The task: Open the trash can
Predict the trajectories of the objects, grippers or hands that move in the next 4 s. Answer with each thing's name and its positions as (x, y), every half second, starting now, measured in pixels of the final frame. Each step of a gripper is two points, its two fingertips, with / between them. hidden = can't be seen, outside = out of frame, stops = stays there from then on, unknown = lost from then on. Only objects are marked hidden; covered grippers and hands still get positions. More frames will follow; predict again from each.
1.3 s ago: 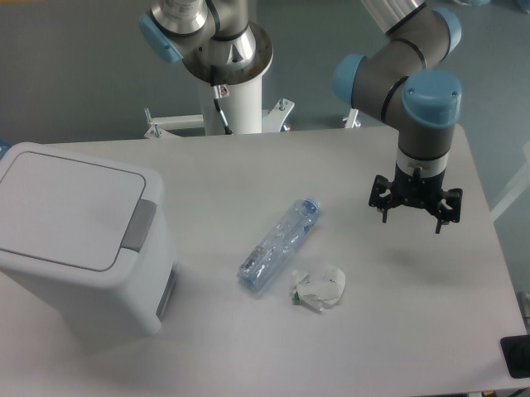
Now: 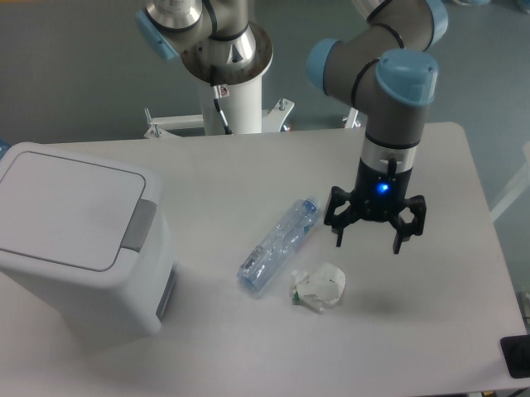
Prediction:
white trash can lid: (66, 210) (66, 210) (66, 210) (66, 210) (65, 209) (7, 162) (7, 170) stops
gripper: (396, 247)/(343, 241) (335, 259)/(277, 253) (241, 251)/(180, 235) (209, 244)/(149, 227) (204, 245)/(145, 228) (205, 245)/(145, 228) (250, 254)/(186, 239) (371, 265)/(315, 263) (436, 246)/(383, 239)

